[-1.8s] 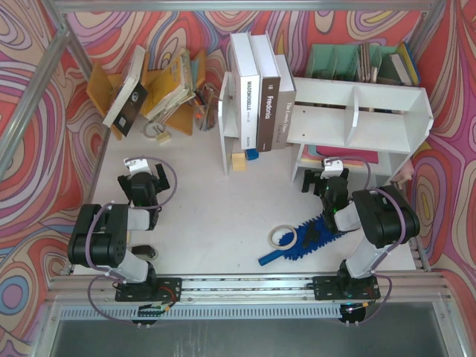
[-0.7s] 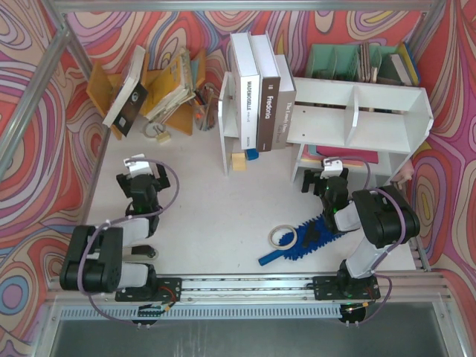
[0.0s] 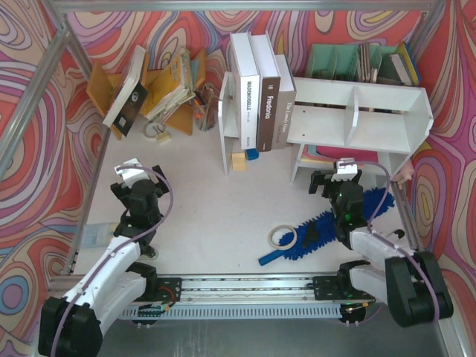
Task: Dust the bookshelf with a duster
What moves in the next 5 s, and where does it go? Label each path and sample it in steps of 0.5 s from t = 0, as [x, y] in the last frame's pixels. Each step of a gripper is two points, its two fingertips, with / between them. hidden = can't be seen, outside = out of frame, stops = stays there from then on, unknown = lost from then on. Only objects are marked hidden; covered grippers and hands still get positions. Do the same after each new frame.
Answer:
masking tape roll: [283, 237] [283, 237] [283, 237] [283, 237] [283, 237] [283, 237] [283, 237] [283, 237] [283, 235] [286, 232] [293, 223]
robot's left gripper: [130, 186]/[156, 176] [132, 195]/[154, 180] [130, 210]/[148, 190] [147, 214]/[170, 198] [164, 211]/[191, 203] [171, 214]/[198, 207] stops
robot's right gripper: [314, 173]/[339, 172] [312, 182]/[337, 183] [301, 183]/[321, 186] [301, 199]/[322, 205] [283, 227]/[303, 229] [288, 235]/[298, 236] [294, 233]/[299, 234] [293, 234]/[298, 234] [292, 236]/[297, 236] [296, 231]/[299, 231] [313, 225]/[316, 226]

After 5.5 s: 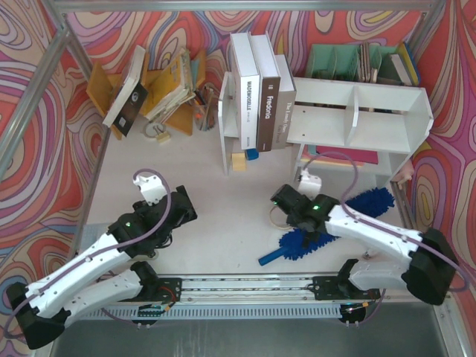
masking tape roll: [283, 216] [240, 230] [232, 234] stops
black clip: [311, 235] [311, 235] [311, 235] [311, 235] [311, 235] [311, 235] [311, 235] [311, 236] [305, 228] [298, 219] [284, 221]
robot's right gripper: [293, 218]/[296, 219] [250, 229]/[253, 229] [236, 233]/[246, 231] [253, 222]/[269, 222] [300, 232]/[317, 236] [310, 230]/[323, 235] [308, 230]/[318, 234] [310, 233]/[314, 234] [310, 227]/[311, 227] [300, 215]/[301, 216] [266, 216]/[267, 216]

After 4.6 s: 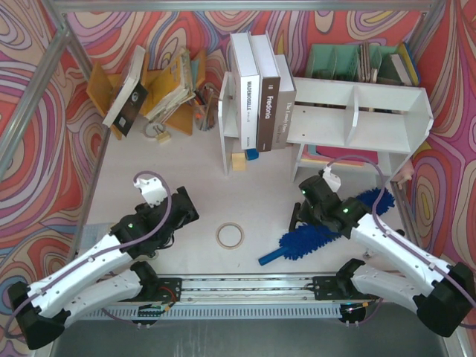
black clip: [297, 218] [282, 221] [267, 224] [252, 227] stops
robot's right gripper: [298, 214]/[299, 215] [264, 216]/[266, 216] [253, 220]/[254, 220] [249, 221]/[257, 222] [265, 212]/[284, 217] [305, 210]/[323, 221] [329, 212]/[344, 225] [329, 209]/[344, 223] [328, 217]/[341, 229] [331, 217]/[340, 226] [334, 216]/[341, 225]

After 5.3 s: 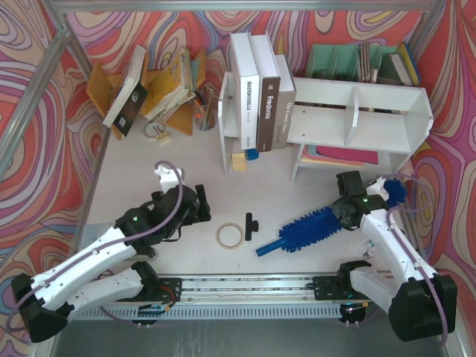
blue duster: [333, 219] [336, 214] [339, 209] [341, 206] [341, 205] [341, 204] [340, 203] [329, 208] [298, 230] [293, 225] [293, 224]
robot's left gripper: [180, 211]/[207, 207] [213, 203]/[240, 209] [249, 213]/[272, 228] [260, 230]/[278, 248] [269, 232]/[281, 245] [268, 233]/[278, 243] [273, 239]/[279, 245] [276, 240]/[282, 247] [275, 239]/[280, 246] [267, 240]/[273, 247] [269, 243]/[274, 250]
robot's right gripper: [335, 211]/[342, 220] [337, 207]/[343, 216] [341, 199]/[347, 208] [343, 197]/[349, 205] [345, 195]/[351, 204] [344, 196]/[350, 204] [344, 194]/[350, 203] [351, 182]/[364, 199] [370, 163]/[388, 184] [320, 211]/[337, 226] [308, 210]/[321, 224]

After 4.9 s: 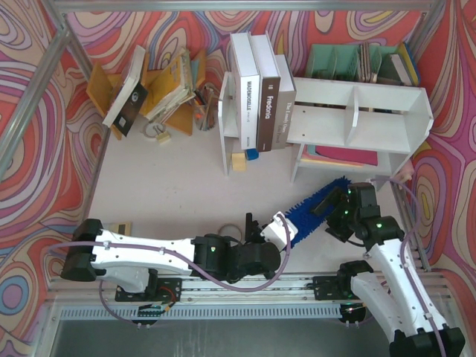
blue duster: [292, 224] [293, 224] [299, 228] [314, 222] [323, 214] [328, 210] [333, 203] [340, 186] [354, 169] [364, 171] [369, 171]
robot's left gripper: [269, 243]/[274, 249] [269, 244]/[274, 251] [274, 246]/[279, 253] [265, 244]/[280, 264] [274, 256]/[279, 262] [273, 251]/[278, 258] [270, 250]/[275, 257] [281, 239]/[287, 245] [308, 229]/[315, 234] [319, 234]/[326, 240] [322, 227]/[329, 232]
robot's right gripper: [309, 212]/[324, 227] [304, 208]/[315, 222] [306, 209]/[311, 216] [314, 207]/[316, 211] [318, 205]/[320, 208] [323, 190]/[331, 203] [346, 171]/[362, 190] [385, 139]/[409, 160] [393, 142]/[419, 164] [391, 147]/[417, 169] [400, 150]/[424, 173]

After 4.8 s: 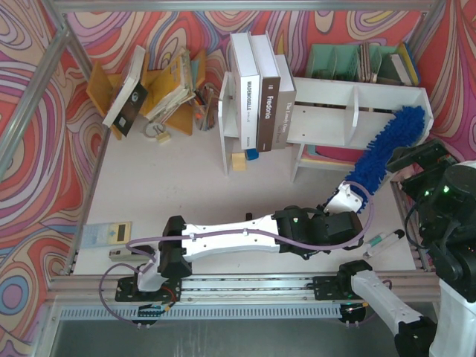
blue duster: [369, 171] [368, 171] [369, 169] [369, 167] [358, 174] [351, 173] [349, 164] [355, 166] [354, 173] [349, 177] [364, 179]
robot's left gripper: [321, 231]/[328, 236] [323, 221]/[330, 226] [327, 223]/[334, 228] [329, 223]/[336, 228] [321, 232]/[328, 237] [309, 225]/[317, 229] [319, 224]/[328, 227] [326, 230]/[335, 233] [338, 238]/[346, 241] [315, 233]/[324, 235] [339, 242]/[348, 245]
robot's right gripper: [398, 150]/[423, 172] [397, 153]/[422, 175] [399, 152]/[425, 174] [406, 148]/[431, 172] [400, 151]/[425, 173] [400, 152]/[425, 175] [399, 154]/[424, 177] [402, 154]/[427, 177] [403, 155]/[428, 178] [403, 156]/[427, 180] [402, 159]/[427, 182]

